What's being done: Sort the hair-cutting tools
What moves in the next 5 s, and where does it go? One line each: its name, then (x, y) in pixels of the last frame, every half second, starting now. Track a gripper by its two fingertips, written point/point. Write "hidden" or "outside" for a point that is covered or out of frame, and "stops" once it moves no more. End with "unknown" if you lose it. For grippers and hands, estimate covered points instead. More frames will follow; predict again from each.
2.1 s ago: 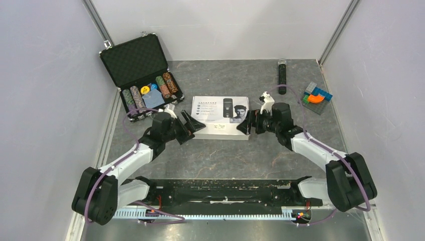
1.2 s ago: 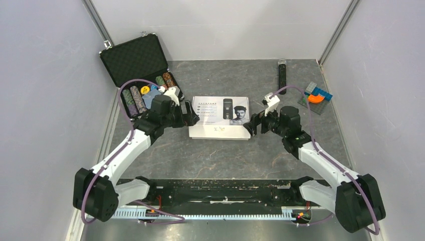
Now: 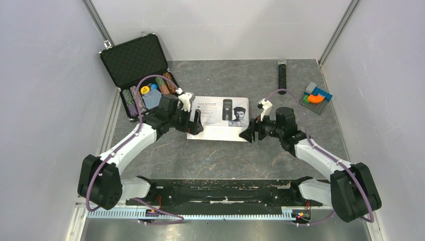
robot's left gripper: (188, 124)/(202, 129) (189, 126)/(204, 128) (190, 131)/(205, 130) (191, 134)/(206, 130) (192, 135)/(207, 129) (193, 134)/(207, 126) (193, 137)/(206, 129) (192, 137)/(206, 130) (190, 138)/(205, 130) (187, 141)/(202, 135) (184, 148)/(199, 141)
robot's right gripper: (239, 135)/(248, 128) (240, 133)/(249, 128) (240, 134)/(249, 130) (239, 133)/(249, 131) (239, 133)/(249, 131) (240, 133)/(250, 131) (240, 133)/(250, 131) (240, 134)/(251, 132) (241, 135)/(251, 132) (244, 140)/(256, 137) (247, 146)/(259, 144)

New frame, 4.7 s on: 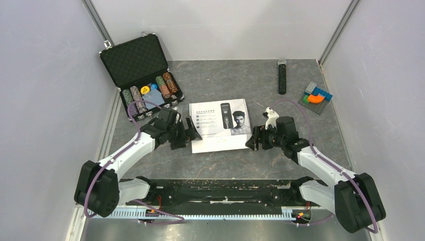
robot's right gripper: (246, 144)/(258, 141) (248, 146)/(260, 144) (249, 145)/(260, 142) (247, 142)/(255, 138) (249, 141)/(252, 140) (250, 140)/(254, 139) stops

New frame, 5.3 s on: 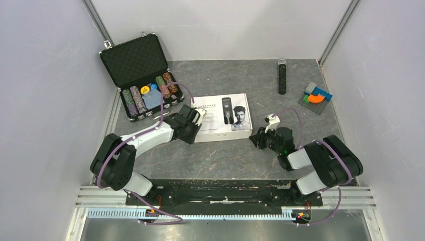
robot's left gripper: (190, 138)/(193, 140) (187, 136)/(196, 140) (181, 124)/(197, 129) (143, 110)/(165, 111) (125, 125)/(146, 120) (151, 114)/(172, 113) (186, 91)/(203, 90) (192, 94)/(207, 91) (196, 95)/(210, 92) (197, 93)/(211, 90) (198, 92)/(212, 88)
robot's right gripper: (250, 136)/(252, 135) (252, 132)/(253, 131) (267, 124)/(275, 124) (291, 107)/(313, 111) (307, 113)/(332, 120) (287, 115)/(310, 116) (245, 141)/(261, 135) (214, 145)/(228, 136) (203, 144)/(215, 137) (198, 138)/(211, 133) (217, 141)/(232, 135)

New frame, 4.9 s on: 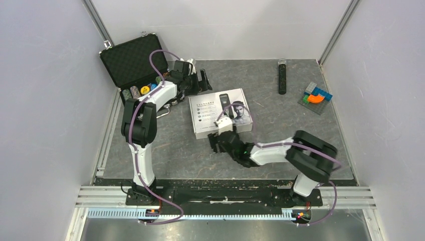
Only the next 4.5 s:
robot's left gripper: (198, 93)/(212, 89) (204, 80)/(217, 76) (220, 86)/(233, 84) (227, 90)/(240, 90) (228, 93)/(241, 93) (227, 93)/(240, 93) (227, 95)/(239, 95) (217, 87)/(231, 88) (157, 90)/(178, 87) (127, 122)/(147, 115)
robot's right gripper: (212, 141)/(227, 135) (239, 141)/(253, 136) (242, 138)/(255, 132) (235, 131)/(247, 125) (244, 134)/(256, 128) (250, 134)/(260, 129) (248, 131)/(259, 128) (263, 119)/(283, 117) (299, 113)/(323, 118) (301, 118)/(325, 124)

